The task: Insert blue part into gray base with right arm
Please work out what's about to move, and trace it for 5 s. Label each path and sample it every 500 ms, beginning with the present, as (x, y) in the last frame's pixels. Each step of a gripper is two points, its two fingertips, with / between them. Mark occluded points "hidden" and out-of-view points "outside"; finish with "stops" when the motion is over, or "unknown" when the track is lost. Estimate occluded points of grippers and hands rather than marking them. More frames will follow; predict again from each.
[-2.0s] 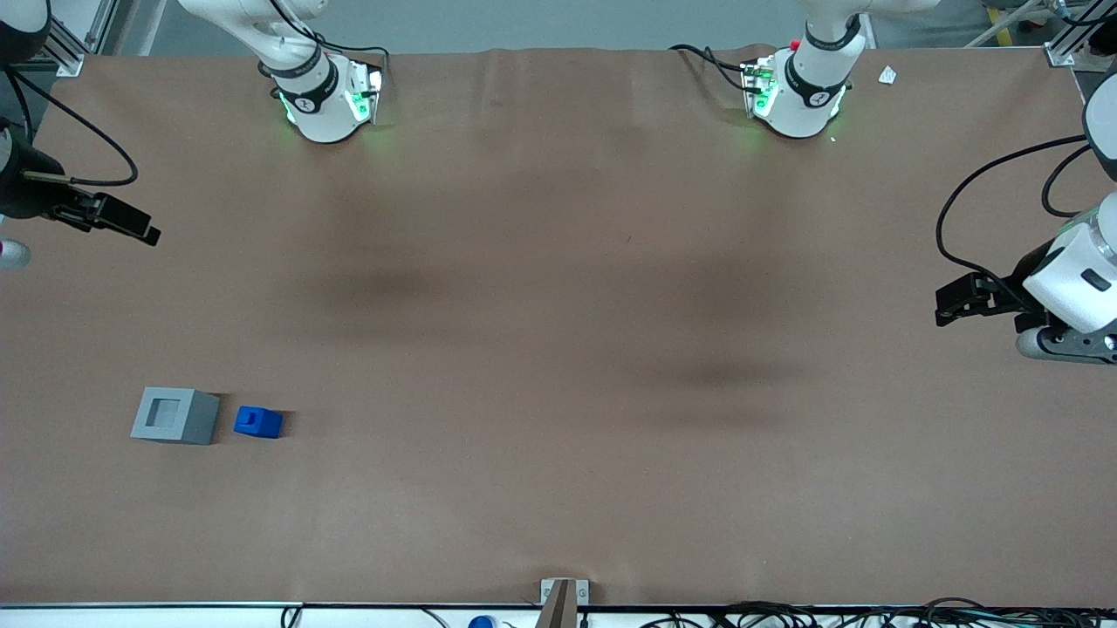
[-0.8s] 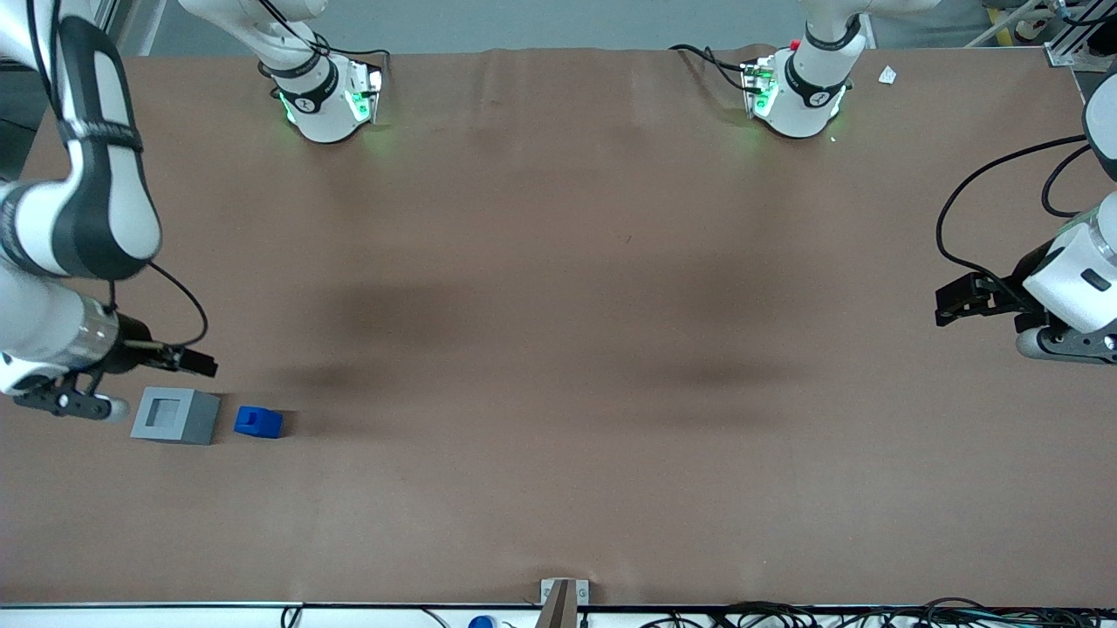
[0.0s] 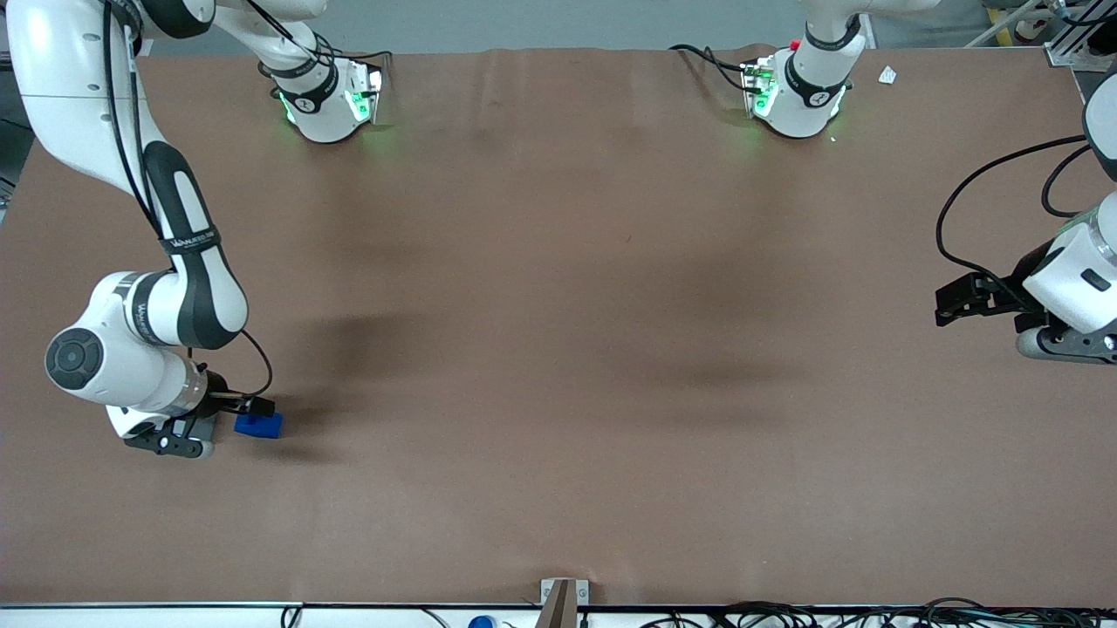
blue block part: (258, 422) (258, 422) (260, 422) (247, 419) (194, 418) (161, 416) (153, 414) stops
gripper: (227, 404)/(271, 412) (232, 415)/(278, 418) (244, 418)/(276, 420) (229, 416)/(255, 417) (156, 414)/(182, 417) (137, 413)/(163, 416) (130, 413)/(157, 413) stops

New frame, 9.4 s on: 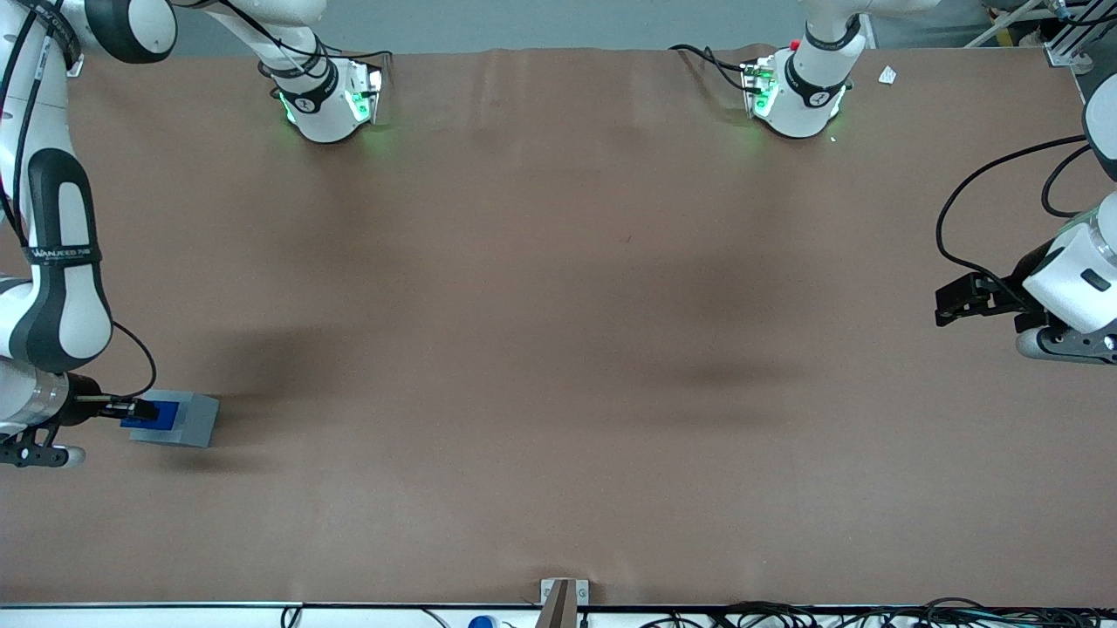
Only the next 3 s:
gripper: (132, 413)/(158, 414) (130, 413)/(155, 415) (129, 412)/(161, 415) (119, 409)/(166, 414) (94, 369)/(146, 376) (52, 280)/(114, 288) (58, 254)/(125, 261)

